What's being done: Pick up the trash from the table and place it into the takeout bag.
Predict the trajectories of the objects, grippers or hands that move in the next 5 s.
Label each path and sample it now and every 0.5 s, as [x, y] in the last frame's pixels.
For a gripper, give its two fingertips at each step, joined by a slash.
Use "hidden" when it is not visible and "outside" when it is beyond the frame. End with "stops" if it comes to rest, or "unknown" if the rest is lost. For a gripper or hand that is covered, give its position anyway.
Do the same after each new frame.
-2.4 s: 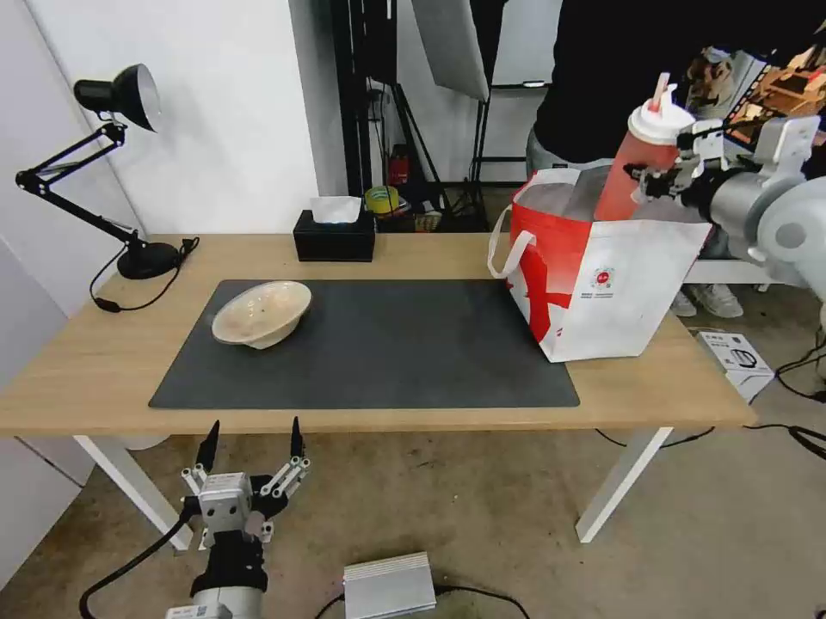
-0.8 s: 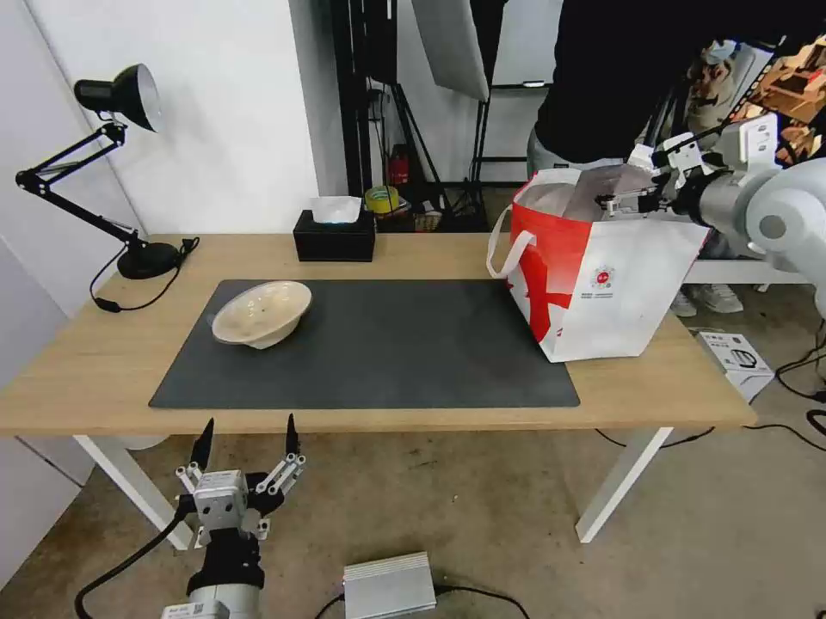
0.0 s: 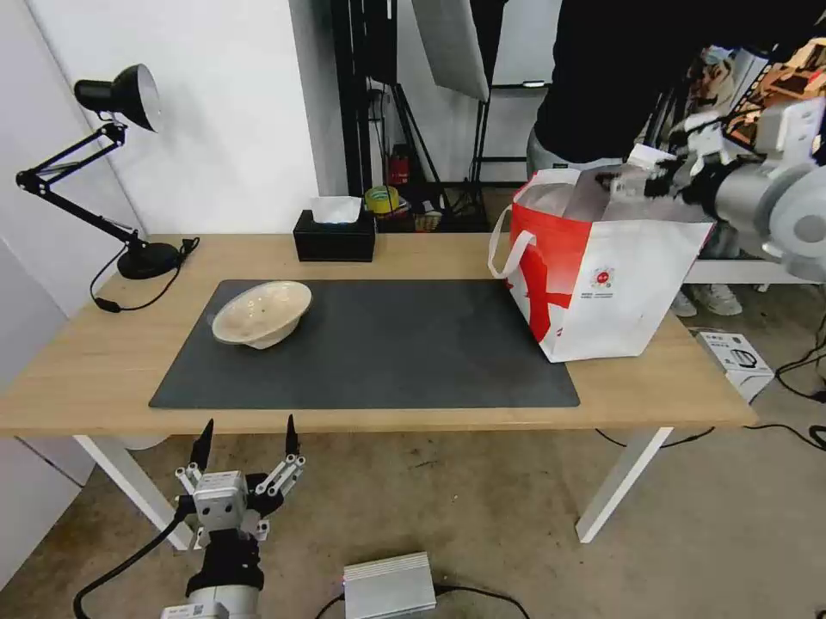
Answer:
robot's left gripper: [210, 427]/[292, 419] [206, 425]/[290, 418] [201, 424]/[286, 415] [198, 422]/[284, 413] [207, 419]/[291, 411] [208, 417]/[291, 409] [207, 417]/[290, 409] [206, 417]/[289, 409] [206, 416]/[288, 408] [204, 414]/[286, 406] [199, 408]/[282, 398]
robot's right gripper: [658, 165]/[597, 179] [687, 88]/[604, 109] [689, 132]/[596, 147] [724, 257]/[631, 255] [687, 363]/[599, 358] [663, 401]/[579, 395] [651, 414]/[568, 410] [646, 421]/[563, 417] stops

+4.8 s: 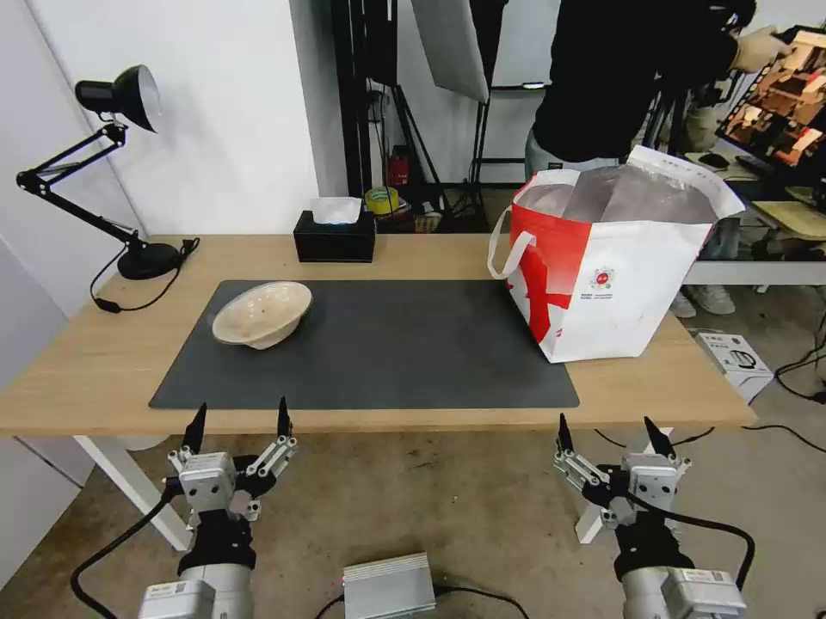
robot's left gripper: [202, 410]/[285, 401] [190, 400]/[266, 381] [184, 382]/[239, 348] [179, 358]/[218, 312] [186, 349]/[216, 297] [195, 356]/[226, 308] [204, 347]/[233, 300] [208, 342]/[235, 295] [214, 346]/[241, 300] [220, 350]/[247, 305] [235, 341]/[261, 298]

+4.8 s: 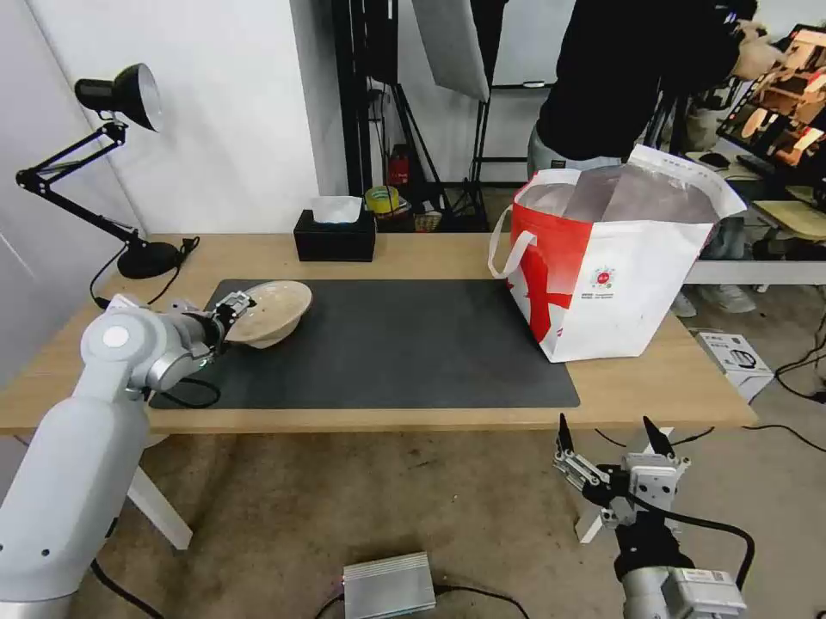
beige takeout bowl with clear lid: [262, 315] [267, 311] [271, 308] [273, 305] [275, 302] [284, 290] [298, 275] [311, 264] [327, 253] [343, 241] [352, 235]
robot's left gripper: [229, 345]/[255, 300] [240, 342]/[266, 298] [245, 329]/[259, 306] [246, 320]/[246, 319] [242, 317]/[242, 316] [252, 304]/[252, 304] [265, 294]/[265, 294] [278, 280]/[278, 280] [291, 271]/[291, 271] [307, 258]/[307, 258] [318, 253]/[318, 253]

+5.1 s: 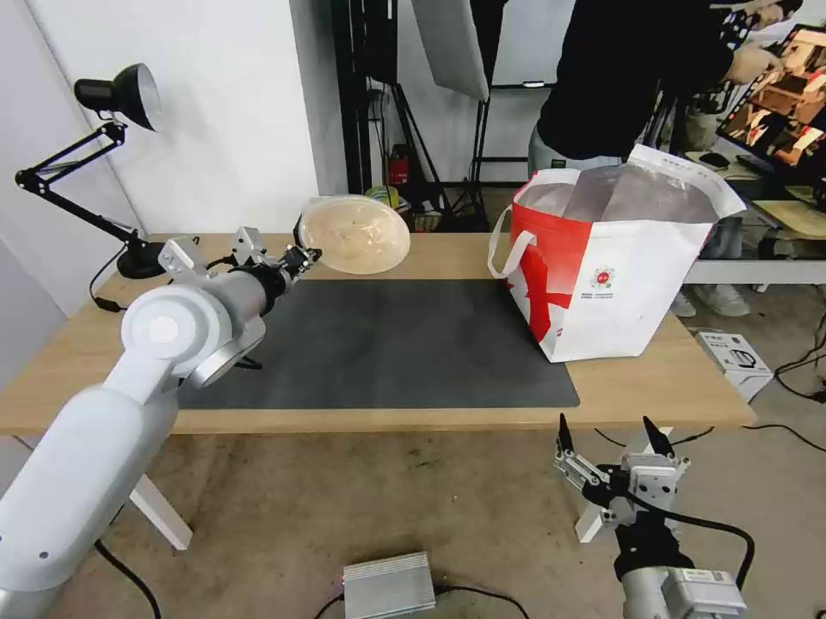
beige takeout bowl with clear lid: [354, 235] [372, 208] [399, 184] [427, 179] [451, 165] [474, 152] [497, 135] [516, 125] [534, 137] [550, 148] [558, 161]
robot's left gripper: [319, 252]/[319, 252] [334, 230]/[335, 230] [362, 204]/[362, 204] [391, 198]/[391, 198] [417, 188]/[417, 188] [438, 178]/[439, 178] [464, 151]/[464, 150] [478, 144]/[478, 144] [496, 155]/[496, 155] [511, 163]/[511, 163] [520, 173]/[520, 173]

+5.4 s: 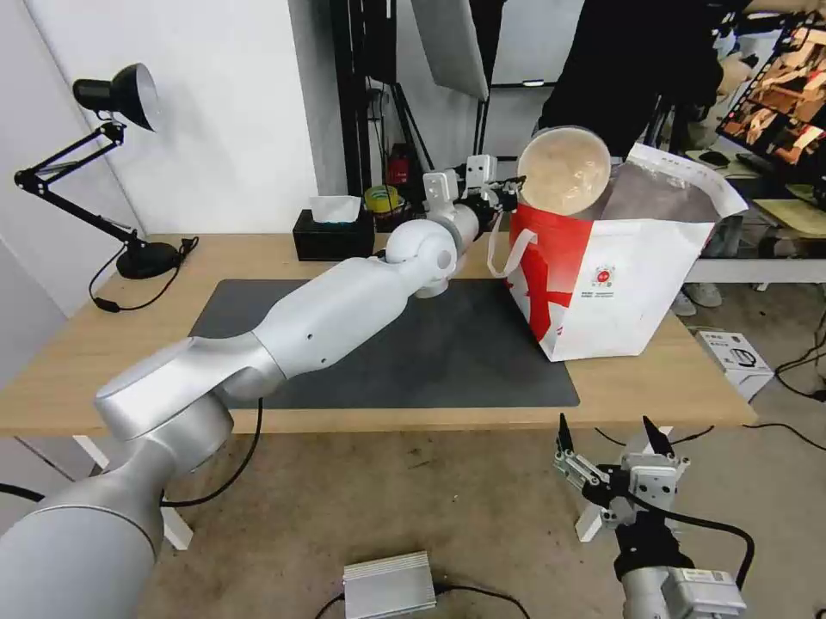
beige takeout bowl with clear lid: [564, 172] [570, 177] [578, 183] [586, 187] hidden hidden hidden hidden hidden hidden hidden
robot's left gripper: [524, 178]/[524, 178] [528, 180]/[528, 180] [539, 182]/[540, 182] [548, 181]/[552, 182] [539, 171]/[571, 185] [523, 134]/[580, 156] [457, 136]/[520, 160] [333, 186]/[396, 205] [248, 257]/[319, 273] [233, 305]/[310, 313] [204, 346]/[287, 346]

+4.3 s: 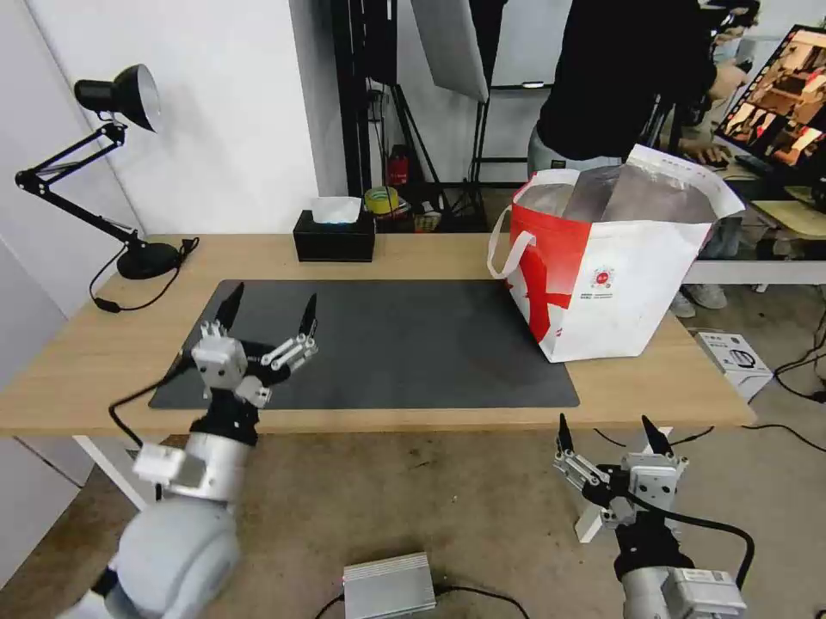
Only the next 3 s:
robot's left gripper: [240, 286]/[315, 297] [215, 334]/[295, 337] [196, 375]/[279, 369] [207, 396]/[288, 389] [211, 412]/[289, 405] [210, 415]/[289, 413] [210, 425]/[288, 424]

